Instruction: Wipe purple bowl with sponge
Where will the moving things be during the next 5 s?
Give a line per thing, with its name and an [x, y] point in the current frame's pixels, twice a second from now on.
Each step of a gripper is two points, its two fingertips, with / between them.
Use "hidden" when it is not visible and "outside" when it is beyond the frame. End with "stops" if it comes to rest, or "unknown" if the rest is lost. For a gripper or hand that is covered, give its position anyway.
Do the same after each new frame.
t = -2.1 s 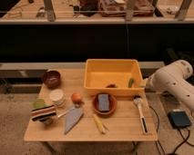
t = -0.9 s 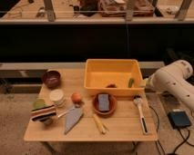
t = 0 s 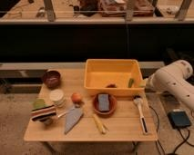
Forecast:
robot's right gripper: [158, 91]/[141, 85] [158, 91]/[140, 85] [149, 89]/[132, 86] [138, 90]/[119, 90] [133, 92]/[115, 93] [112, 98]/[94, 101] [107, 98]/[90, 101] [107, 98]/[90, 101] [111, 96]/[95, 98] [112, 96]/[97, 98] [112, 97]/[98, 98]

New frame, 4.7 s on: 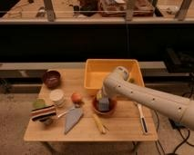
blue-gray sponge: [104, 103] [104, 103] [104, 103] [104, 103] [104, 103] [104, 105] [105, 106] [103, 104] [100, 101] [95, 95] [86, 80]
red-brown bowl: [104, 104] [104, 104] [104, 104] [104, 104] [105, 105] [108, 108] [109, 109] stops
robot's right gripper: [112, 97]/[98, 98] [113, 96]/[96, 99] [113, 98]/[95, 100] [112, 99]/[93, 102] [111, 100]/[93, 103] [109, 101]/[97, 102] [108, 100]/[96, 102] [108, 99]/[96, 100] [103, 96]/[93, 97] [95, 89]/[94, 90] [83, 74]/[81, 74]

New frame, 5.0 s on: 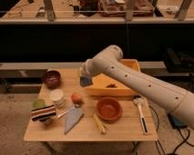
blue-gray sponge: [86, 80] [68, 69] [64, 67] [60, 64] [56, 62] [53, 66] [51, 70] [51, 73] [52, 75] [51, 74] [50, 74]
robot's right gripper: [83, 74]/[81, 74] [65, 64]/[63, 64] [59, 63]/[58, 63] [59, 62]/[58, 62] [53, 57]/[52, 57] [49, 62]/[48, 62] [47, 66]/[46, 66] [48, 71]/[47, 71] [49, 70]/[48, 70] [49, 69]/[48, 70] [46, 69]/[45, 69]

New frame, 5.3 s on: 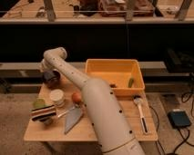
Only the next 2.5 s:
blue-gray sponge: [48, 74] [47, 77] [52, 76] [54, 75] [52, 73] [50, 75]
robot's right gripper: [45, 70]/[44, 70] [42, 72]/[41, 73] [49, 73]/[48, 73] [53, 71]/[52, 71] [49, 68]/[48, 68] [47, 71]/[46, 71]

